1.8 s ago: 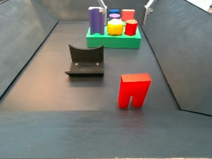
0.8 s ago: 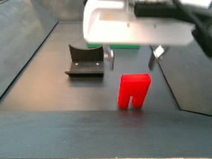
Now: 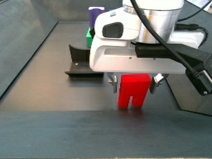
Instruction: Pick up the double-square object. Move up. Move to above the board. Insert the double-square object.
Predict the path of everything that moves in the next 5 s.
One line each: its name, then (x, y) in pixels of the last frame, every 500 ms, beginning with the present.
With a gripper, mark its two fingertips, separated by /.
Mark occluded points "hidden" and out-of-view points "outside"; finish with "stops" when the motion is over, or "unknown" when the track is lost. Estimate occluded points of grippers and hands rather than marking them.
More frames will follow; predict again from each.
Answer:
red double-square block: (134, 90) (136, 92) (137, 91) (138, 80) (137, 66) (126, 44) (122, 21) (121, 8) hidden hidden hidden
gripper: (117, 90)/(149, 91) (128, 92)/(142, 93) (129, 92)/(143, 92) (130, 83)/(145, 83) (126, 69)/(143, 70) (115, 46)/(134, 47) (109, 19)/(130, 21) outside outside outside outside

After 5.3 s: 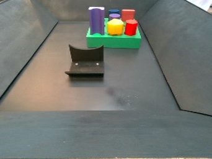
red double-square block: hidden hidden hidden hidden (98, 1) (98, 8) (98, 11) (99, 12) (101, 13) (102, 14) (103, 16)
gripper: outside outside outside outside outside (94, 8)/(102, 9) (93, 12)/(101, 14) (95, 12)/(103, 14) (95, 12)/(102, 14) (97, 15)/(105, 16) (98, 17)/(106, 19)

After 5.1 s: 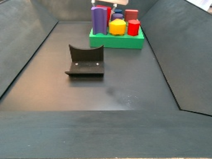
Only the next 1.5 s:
green board with pegs: (117, 35) (114, 34) (118, 35) (122, 35)
gripper: (98, 17)/(106, 19) (95, 17)/(103, 18) (98, 18)/(106, 19) (102, 19)/(110, 20)

